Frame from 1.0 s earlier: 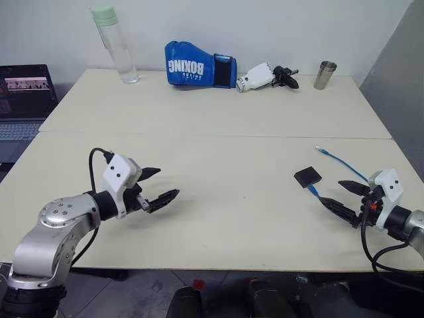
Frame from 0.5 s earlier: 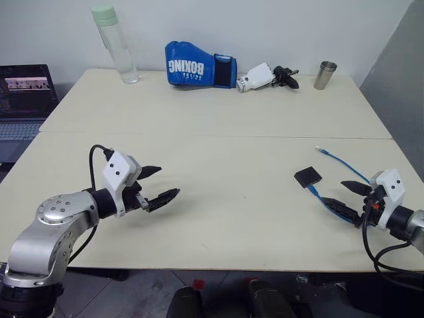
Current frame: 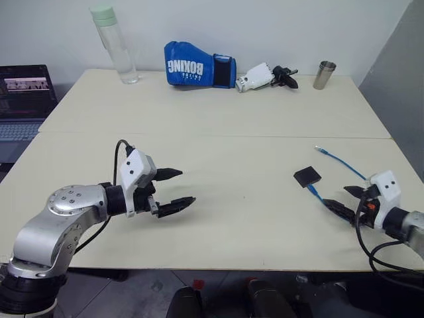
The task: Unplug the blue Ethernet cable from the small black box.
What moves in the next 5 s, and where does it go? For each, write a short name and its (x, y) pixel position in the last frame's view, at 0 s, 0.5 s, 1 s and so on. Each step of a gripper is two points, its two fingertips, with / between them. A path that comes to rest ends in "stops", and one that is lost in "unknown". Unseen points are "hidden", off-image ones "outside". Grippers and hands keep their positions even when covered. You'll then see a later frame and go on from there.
small black box: (307, 177) (307, 176) (307, 176) (301, 174) (280, 168) (230, 154) (216, 156) (213, 156) (212, 157) (212, 160) (217, 170)
blue Ethernet cable: (348, 188) (348, 188) (348, 188) (345, 185) (333, 177) (300, 160) (291, 162) (289, 162) (288, 163) (282, 168) (280, 178)
left gripper: (183, 172)/(196, 198) (199, 176)/(209, 205) (198, 177)/(208, 206) (198, 175)/(209, 202) (199, 172)/(211, 195) (204, 164)/(212, 179) (209, 156)/(217, 166) (209, 156)/(216, 162) (210, 158)/(216, 162) (211, 161)/(215, 166) (215, 169)/(217, 177)
right gripper: (343, 187)/(323, 199) (329, 178)/(309, 187) (324, 180)/(305, 192) (314, 180)/(302, 189) (292, 175)/(289, 180) (244, 155)/(244, 162) (231, 158)/(231, 165) (228, 158)/(229, 165) (227, 157)/(227, 166) (236, 151)/(234, 171) (231, 161)/(230, 177)

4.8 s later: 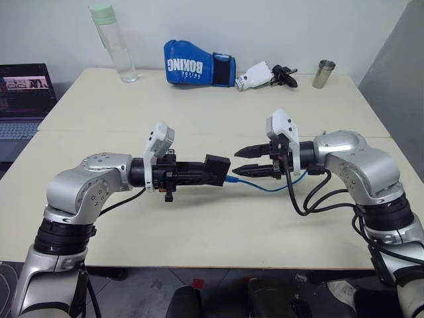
small black box: (217, 170) (218, 170) (217, 171) (217, 171) (215, 171) (203, 169) (194, 161) (174, 142) (160, 153) (159, 161) (160, 164)
blue Ethernet cable: (280, 178) (281, 178) (280, 179) (280, 179) (284, 182) (298, 174) (306, 167) stops
left gripper: (215, 170)/(217, 177) (216, 169)/(219, 178) (215, 170)/(218, 178) (215, 170)/(218, 178) (213, 170)/(216, 178) (202, 168)/(204, 175) (193, 161)/(196, 168) (174, 141)/(180, 146) (159, 152)/(165, 157) (148, 156)/(167, 162) (144, 163)/(166, 170)
right gripper: (234, 155)/(232, 171) (227, 171)/(227, 187) (225, 172)/(225, 186) (224, 175)/(224, 184) (233, 178)/(232, 184) (255, 165)/(254, 169) (270, 145)/(262, 153) (240, 140)/(231, 161) (228, 143)/(218, 164) stops

